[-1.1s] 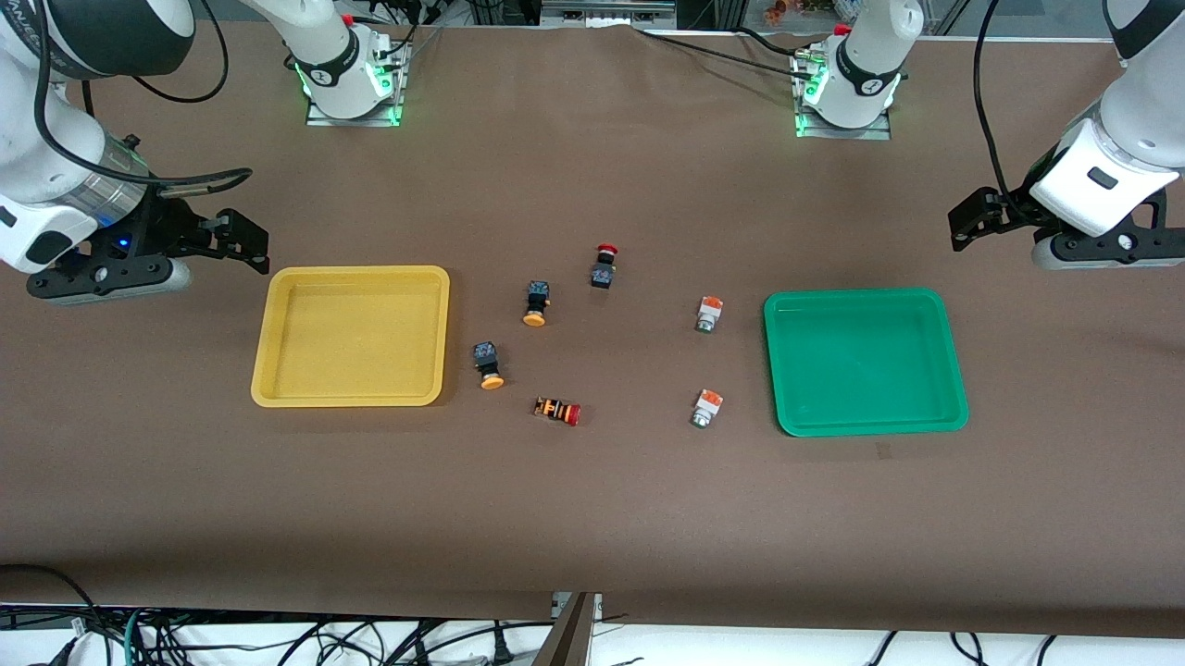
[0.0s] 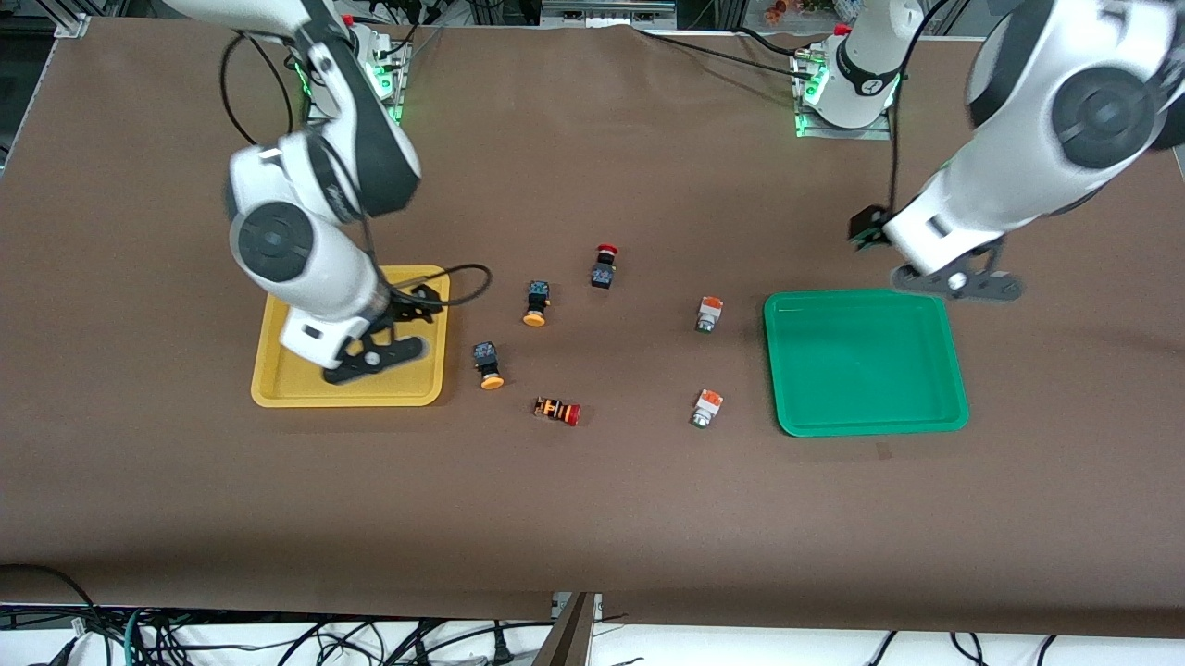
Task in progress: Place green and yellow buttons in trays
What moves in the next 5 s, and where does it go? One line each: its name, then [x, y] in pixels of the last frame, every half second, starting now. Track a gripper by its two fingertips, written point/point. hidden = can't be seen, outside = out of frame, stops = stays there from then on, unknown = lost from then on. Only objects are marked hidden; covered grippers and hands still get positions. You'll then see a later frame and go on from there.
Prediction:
black button with yellow cap: [487, 364] [487, 364] [487, 364] [461, 365] [377, 360] [344, 346] hidden [348, 342] [348, 342] [348, 342] hidden
black button with yellow cap: [537, 303] [537, 303] [537, 303] [537, 303] [537, 303] [537, 303] [537, 303] [537, 303] [537, 303] [539, 300] [475, 311]
white and orange button: [707, 407] [707, 407] [707, 407] [707, 407] hidden hidden hidden [828, 364] [828, 364] [828, 364] hidden
robot's left gripper: [859, 247]/[927, 255] [754, 363]/[809, 376] [703, 392]/[750, 412] [686, 392]/[728, 414] [695, 406]/[714, 417] [774, 374]/[794, 385] [810, 365]/[836, 379] [730, 331]/[779, 350] [683, 309]/[729, 320] [690, 309]/[719, 316] [700, 312]/[720, 316]
robot's right gripper: [371, 338]/[428, 321] [443, 361]/[494, 350] [464, 371]/[509, 365] [467, 363]/[488, 361] [337, 362]/[359, 356] [331, 344]/[357, 339] [376, 333]/[411, 332] [492, 297]/[525, 307] [517, 299]/[549, 310] [526, 304]/[541, 310] [444, 319]/[462, 321]

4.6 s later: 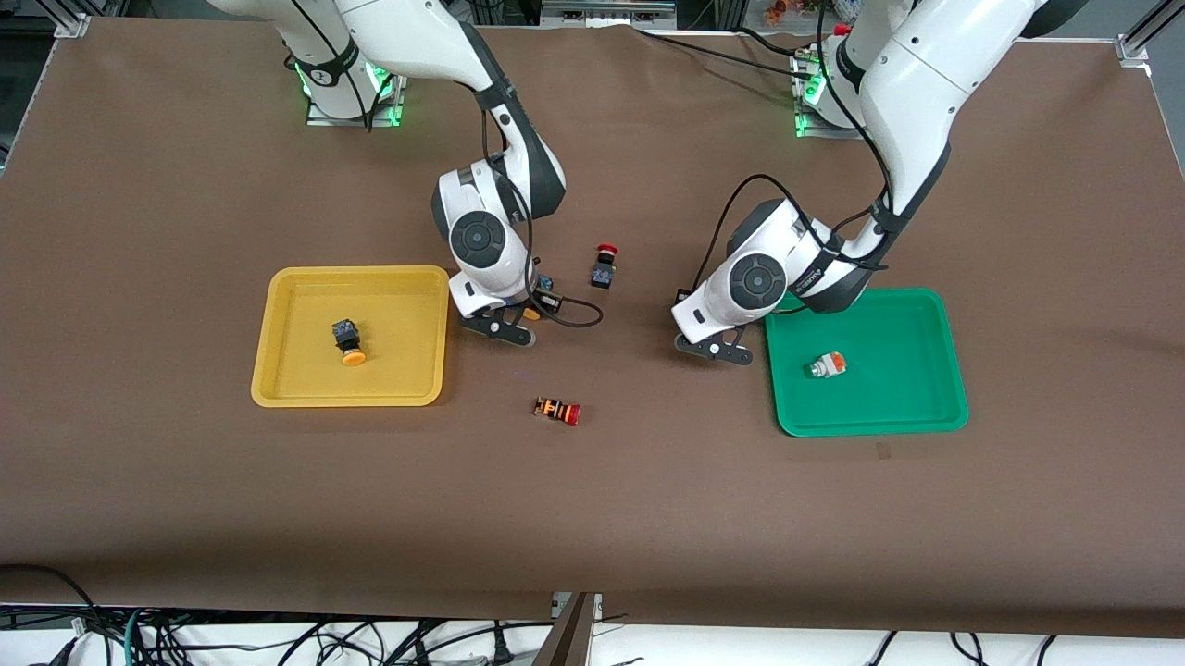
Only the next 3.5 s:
black button with yellow cap: [539, 300] [463, 313] [388, 326] stops
robot's left gripper: [692, 309]/[716, 315] [707, 313]/[727, 317] [817, 344]/[840, 353] [883, 372]/[907, 385] [876, 367]/[929, 393] [924, 307]/[997, 325] [968, 262]/[1040, 267] [948, 251]/[1018, 257]
robot's right gripper: [525, 305]/[540, 310] [423, 323]/[441, 324] [368, 329]/[399, 328] [349, 339]/[403, 334] [306, 319]/[364, 311] [281, 309]/[341, 301] [223, 261]/[288, 254] [188, 231]/[256, 222]

